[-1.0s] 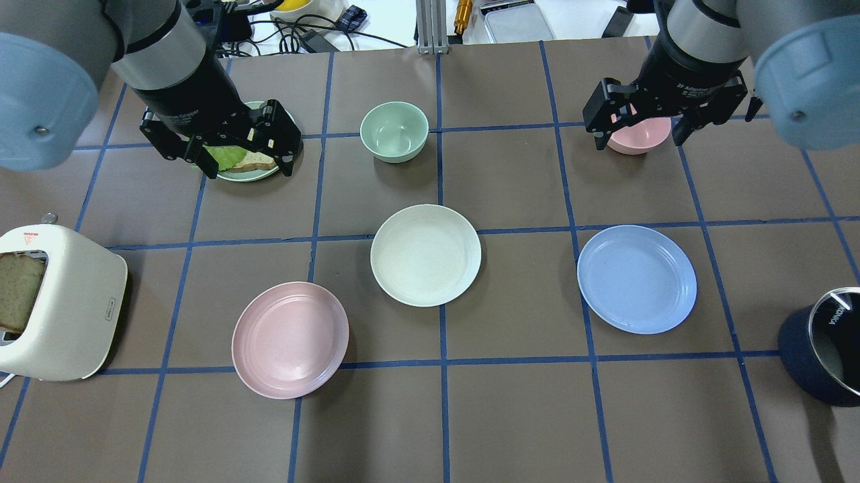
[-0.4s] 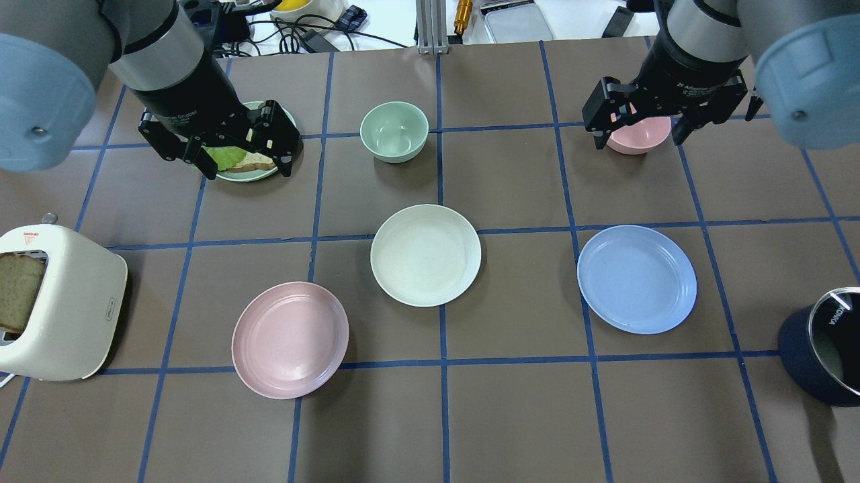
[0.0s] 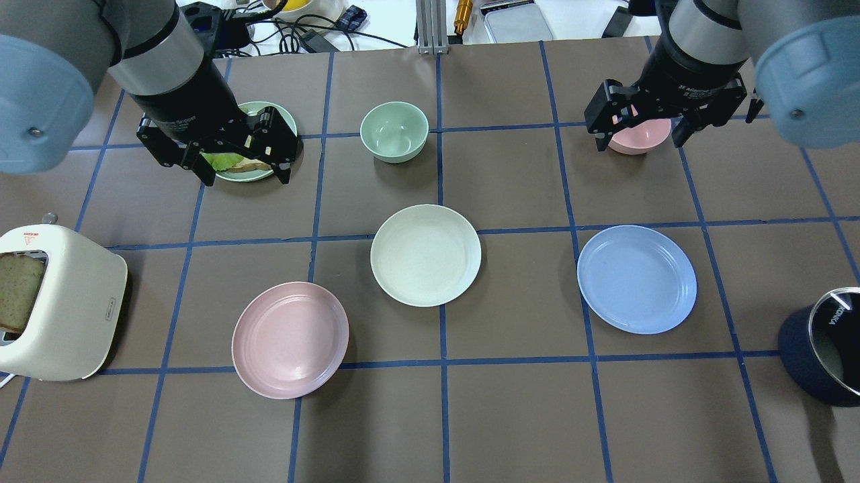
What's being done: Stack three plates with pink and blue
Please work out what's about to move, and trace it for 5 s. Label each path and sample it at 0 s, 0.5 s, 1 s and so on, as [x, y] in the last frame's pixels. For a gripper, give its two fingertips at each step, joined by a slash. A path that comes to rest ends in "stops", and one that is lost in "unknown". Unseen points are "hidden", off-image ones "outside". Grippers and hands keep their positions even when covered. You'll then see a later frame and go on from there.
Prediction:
pink plate: [290, 339] [290, 339] [290, 339] [290, 339] [290, 339] [290, 339] [290, 339] [287, 315] [299, 259] [350, 242] [412, 239]
blue plate: [637, 279] [637, 279] [637, 279] [637, 279] [637, 279] [637, 279] [637, 279] [637, 279] [636, 268] [640, 243] [647, 215]
robot's left gripper: [216, 180]/[285, 177] [216, 187]/[285, 185] [242, 220]/[305, 219] [286, 274]/[342, 276] [308, 312]/[358, 316] [324, 327]/[364, 328] [340, 332]/[352, 333] [344, 319]/[346, 319] [352, 252]/[354, 252] [419, 209]/[421, 209] [471, 224]/[473, 224]
robot's right gripper: [602, 144]/[671, 142] [651, 154]/[716, 158] [677, 197]/[732, 201] [660, 240]/[710, 241] [671, 259]/[721, 261] [670, 265]/[719, 269] [668, 271]/[711, 277] [677, 275]/[697, 278] [688, 271]/[690, 272] [694, 249]/[696, 249] [707, 215]/[710, 215]

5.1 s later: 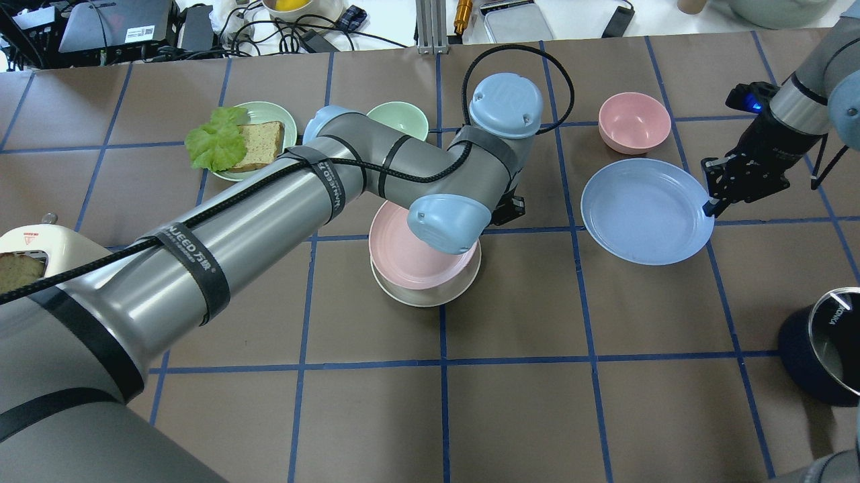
blue plate: [648, 211] [631, 210] [591, 207] [511, 201] [451, 210] [438, 222] [433, 235] [427, 248] stops
robot's left gripper: [474, 228]/[476, 228] [459, 236]/[485, 238] [394, 195]/[451, 199] [302, 163]/[366, 159] [254, 175]/[318, 174] [249, 178]/[313, 176] stops
robot's right gripper: [707, 213]/[709, 213] [704, 211]/[706, 211] [660, 210]/[662, 210] [570, 205]/[572, 206] [501, 215]/[503, 215] [485, 234]/[487, 234] [483, 230]/[488, 231] [505, 192]/[543, 200] [585, 143]/[637, 144] [610, 132]/[679, 131] [607, 118]/[679, 118]

